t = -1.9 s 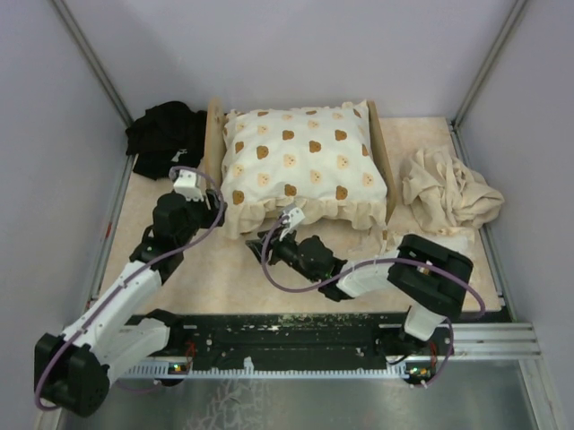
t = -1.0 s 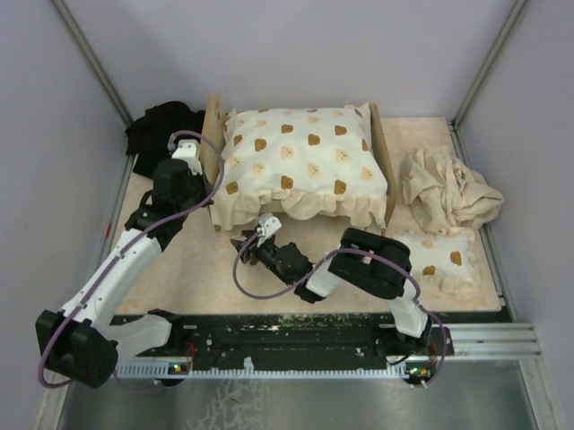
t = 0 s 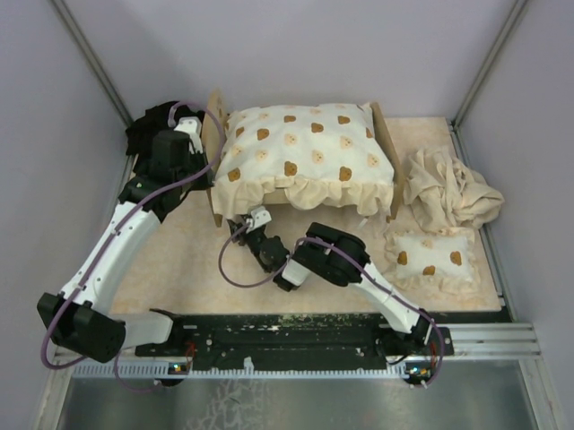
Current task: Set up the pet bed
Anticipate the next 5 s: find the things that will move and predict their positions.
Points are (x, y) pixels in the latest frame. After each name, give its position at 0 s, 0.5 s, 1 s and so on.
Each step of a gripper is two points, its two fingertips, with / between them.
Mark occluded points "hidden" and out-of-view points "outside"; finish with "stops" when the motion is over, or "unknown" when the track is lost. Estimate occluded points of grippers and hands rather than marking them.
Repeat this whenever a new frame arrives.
robot's left gripper: (211, 173)/(213, 173) (210, 173)/(212, 173) (211, 172)/(213, 172) (211, 171)/(213, 171) (213, 170)/(215, 170) (222, 182)/(224, 182) (215, 187)/(229, 184) (222, 236)/(232, 234) (236, 248)/(244, 245) (240, 248)/(240, 248) (238, 250)/(238, 250)
robot's right gripper: (228, 217)/(239, 212) (222, 211)/(234, 203) (223, 203)/(225, 201) (226, 204)/(226, 204) (228, 229)/(229, 228) (241, 248)/(241, 247) (237, 251)/(237, 250) (237, 252)/(238, 252) (239, 252)/(239, 252) (252, 252)/(260, 246) (261, 239)/(274, 231)

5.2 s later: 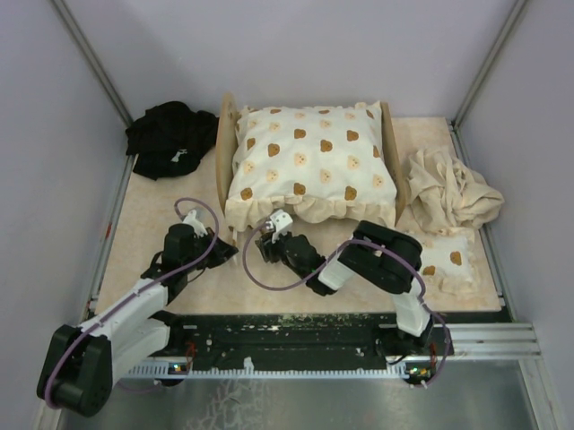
robot's left gripper: (237, 249)/(237, 249) (236, 249)/(236, 249) (236, 250)/(236, 250) (237, 248)/(237, 248) (237, 238)/(237, 238) stops
robot's right gripper: (256, 240)/(265, 234) (248, 237)/(248, 236) (220, 214)/(220, 213) (232, 232)/(233, 231) (247, 238)/(256, 227) (255, 259)/(255, 245) (238, 264)/(231, 256) (231, 252)/(221, 249) (227, 237)/(222, 236) (231, 248)/(230, 248) (236, 251)/(227, 246)

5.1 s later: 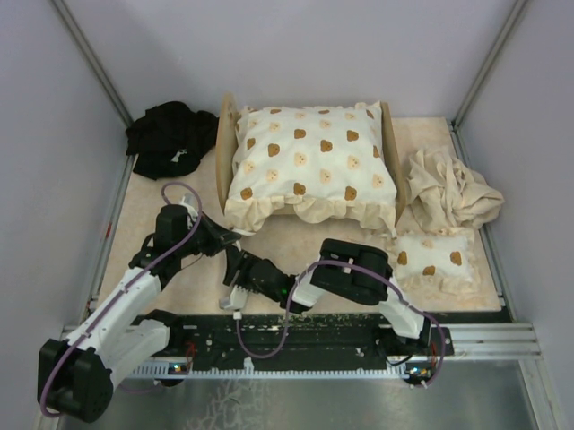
robot's left gripper: (240, 236)/(240, 236) (240, 235)/(240, 235) (239, 235)/(239, 235) (238, 236)/(238, 236) (238, 245)/(238, 245) (237, 245)/(237, 245) (233, 247)/(233, 247) (234, 250)/(234, 250) stops
robot's right gripper: (235, 249)/(225, 245) (230, 236)/(220, 233) (227, 228)/(227, 228) (237, 255)/(237, 254) (255, 239)/(255, 238) (247, 244)/(247, 244) (249, 254)/(249, 253) (244, 234)/(244, 234) (247, 239)/(247, 239) (244, 236)/(245, 235) (243, 229)/(243, 229)

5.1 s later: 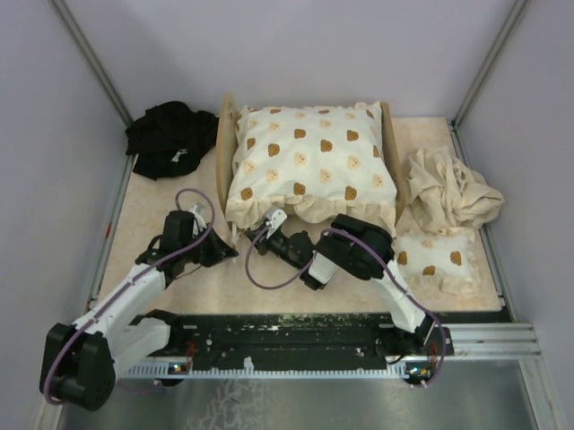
robot's left gripper: (237, 253)/(237, 253) (236, 254)/(236, 254) (224, 234)/(235, 228) (228, 219)/(236, 214) (234, 209)/(234, 208) (223, 223)/(225, 221) (225, 230)/(229, 227) (228, 225)/(231, 223) (230, 223)/(230, 223) (228, 227)/(228, 227) (227, 228)/(227, 228)
robot's right gripper: (243, 229)/(243, 229) (242, 226)/(242, 225) (239, 228)/(239, 228) (237, 230)/(237, 230) (234, 229)/(234, 229) (231, 228)/(231, 228) (231, 228)/(231, 228) (231, 227)/(231, 227) (232, 227)/(232, 226) (247, 233)/(250, 228) (237, 227)/(247, 218)

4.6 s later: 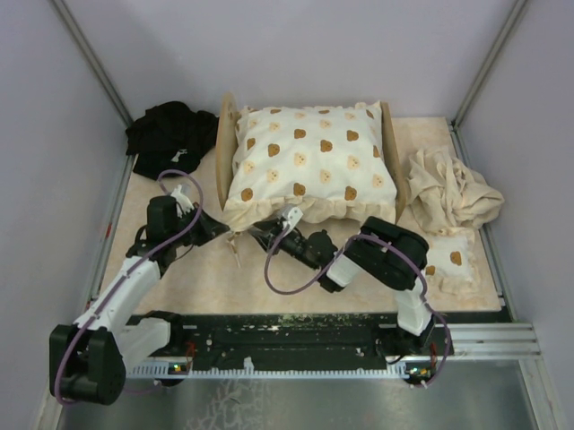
robot's left gripper: (228, 227)/(228, 227) (227, 227)/(227, 227) (227, 227)/(227, 227) (225, 228)/(225, 228) (222, 226)/(222, 226) (221, 224)/(221, 224) (221, 224)/(221, 224) (221, 222)/(221, 222) (218, 210)/(218, 210) (205, 182)/(205, 182) (191, 178)/(191, 178)
robot's right gripper: (248, 229)/(253, 223) (225, 227)/(243, 217) (240, 218)/(240, 218) (248, 207)/(248, 206) (253, 196)/(254, 195) (240, 233)/(256, 215) (242, 251)/(246, 246) (233, 246)/(238, 241) (244, 242)/(244, 241) (263, 228)/(264, 227) (270, 225)/(270, 225)

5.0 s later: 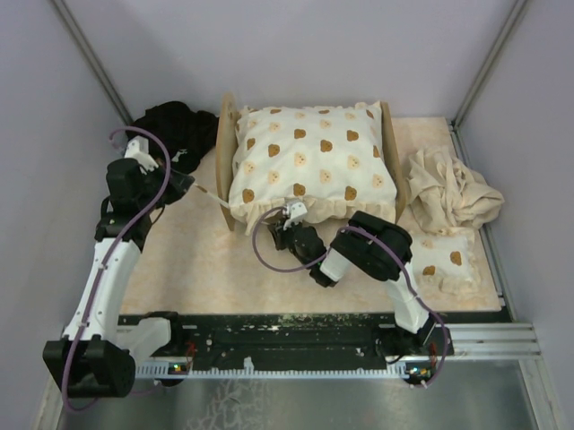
robot's left gripper: (191, 178)/(191, 178) (186, 172)/(186, 172) (205, 230)/(205, 230) (211, 232)/(220, 229) (241, 232)/(251, 230) (249, 226)/(252, 226) (240, 224)/(240, 224) (232, 225)/(238, 224) (219, 196)/(234, 194) (219, 189)/(246, 193) (218, 215)/(244, 224)
robot's right gripper: (270, 225)/(270, 224) (272, 225)/(273, 225) (267, 230)/(277, 225) (289, 217)/(303, 213) (298, 218)/(312, 216) (300, 209)/(303, 208) (320, 219)/(321, 219) (316, 227)/(322, 224) (322, 212)/(346, 205) (339, 218)/(368, 215) (376, 229)/(406, 237)

